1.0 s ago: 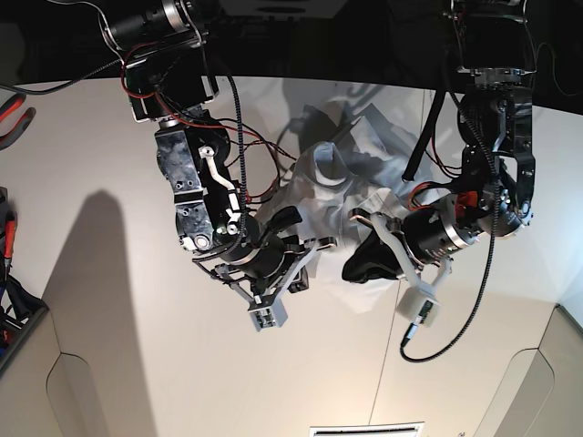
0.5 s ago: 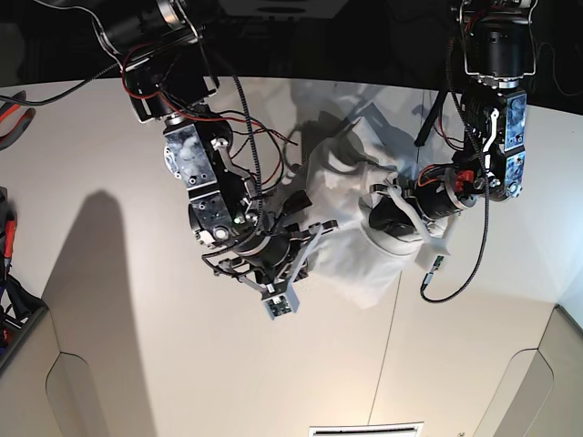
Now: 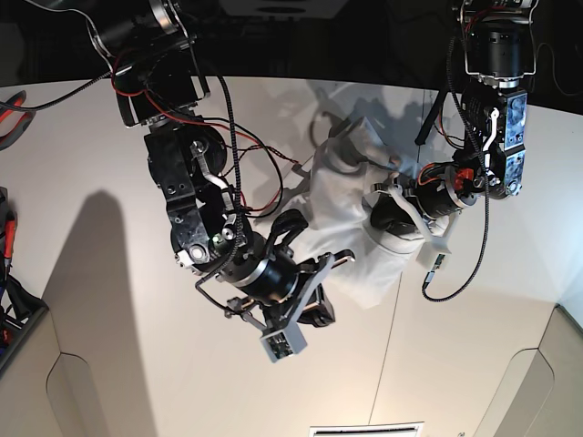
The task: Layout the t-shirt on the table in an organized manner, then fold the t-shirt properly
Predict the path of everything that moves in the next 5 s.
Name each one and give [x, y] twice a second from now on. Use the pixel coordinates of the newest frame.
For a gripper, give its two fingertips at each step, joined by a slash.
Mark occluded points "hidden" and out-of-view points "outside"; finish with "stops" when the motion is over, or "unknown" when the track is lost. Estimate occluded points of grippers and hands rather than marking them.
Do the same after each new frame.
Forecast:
white t-shirt: [361, 209] [361, 209] [361, 209] [364, 208] [330, 235] [268, 256] [206, 259] [208, 259] [187, 268] [134, 249] [114, 223]
robot's left gripper: [383, 213]/[383, 213] [383, 213]/[382, 213] [374, 225]/[374, 225] [418, 278]/[418, 278] [502, 270]/[501, 270] [496, 269]/[496, 269] [494, 271]/[494, 271] [494, 268]/[493, 268] [490, 269]/[490, 269] [487, 270]/[486, 270] [479, 266]/[479, 266]
robot's right gripper: [321, 321]/[320, 321] [327, 288]/[326, 288] [319, 297]/[318, 297] [373, 302]/[372, 303] [372, 220]/[372, 220] [210, 276]/[209, 276] [267, 385]/[266, 385] [209, 316]/[209, 316] [162, 262]/[162, 262] [93, 210]/[92, 210] [85, 190]/[85, 189]

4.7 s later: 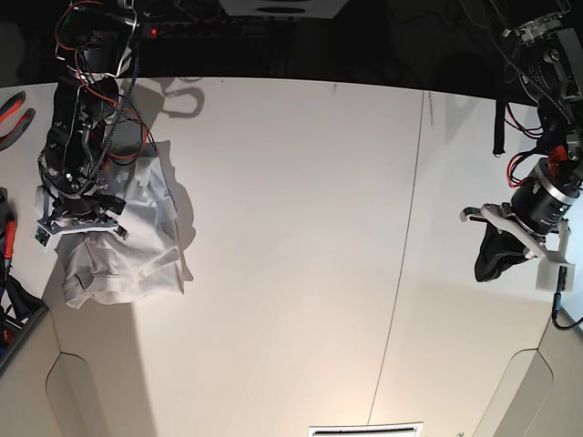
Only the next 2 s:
white t-shirt: [119, 231] [110, 218] [104, 209] stops
robot's left gripper: [482, 271]/[482, 271] [473, 268]/[473, 268] [478, 254]/[478, 254] [546, 77]/[546, 77] outside
robot's right gripper: [89, 195]/[89, 195] [76, 200]/[75, 200] [19, 262]/[19, 262] [74, 80]/[74, 80] outside

